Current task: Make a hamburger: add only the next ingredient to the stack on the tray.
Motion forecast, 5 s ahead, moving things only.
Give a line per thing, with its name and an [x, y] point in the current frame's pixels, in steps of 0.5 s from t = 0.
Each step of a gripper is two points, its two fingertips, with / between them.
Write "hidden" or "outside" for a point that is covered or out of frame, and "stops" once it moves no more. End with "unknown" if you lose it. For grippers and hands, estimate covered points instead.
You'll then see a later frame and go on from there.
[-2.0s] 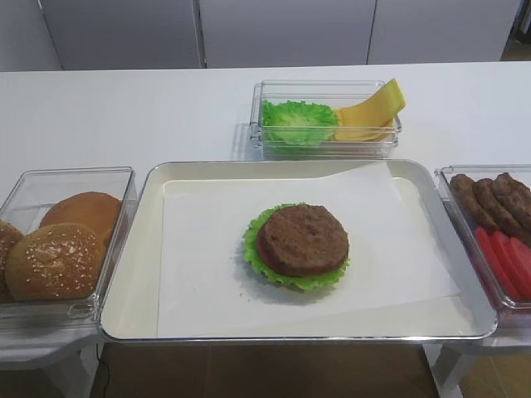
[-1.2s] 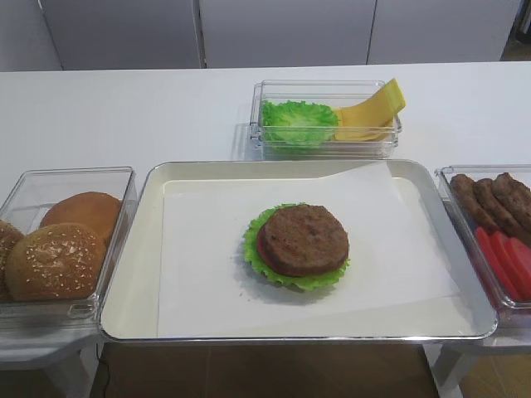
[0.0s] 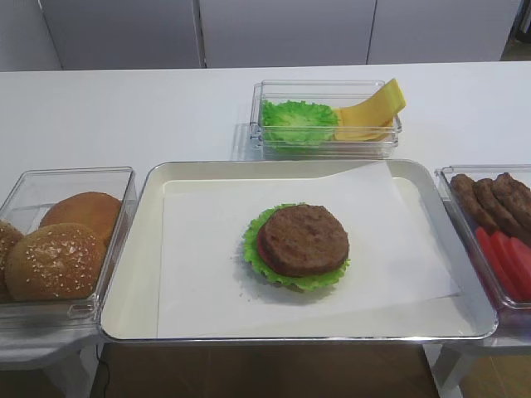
yellow cheese slice: [373, 109] [373, 109] [373, 109] [373, 109] [373, 109] [373, 109] [372, 109] [375, 105] [388, 91] [402, 77] [367, 134]
robot's right gripper: outside outside [468, 85]/[509, 93] [408, 87]/[436, 95] [389, 99]/[409, 105] [389, 105]/[400, 108] [390, 106]/[390, 107] [391, 102]/[391, 102] [401, 65]/[401, 65] [413, 41]/[414, 41] [383, 134]/[384, 134]

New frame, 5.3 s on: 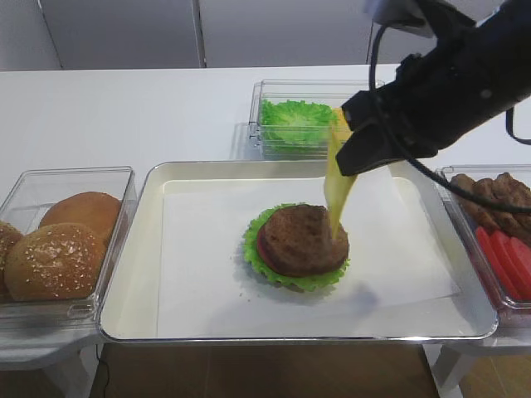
yellow cheese slice: [337, 181] [289, 197] [303, 221] [309, 231] [316, 233] stops
robot's right gripper: [341, 163]/[342, 163] [297, 180]/[298, 180] [327, 211]/[328, 211] [334, 223]/[335, 223] [339, 228]/[373, 218] [393, 235]/[434, 215] [523, 190]/outside outside outside outside outside

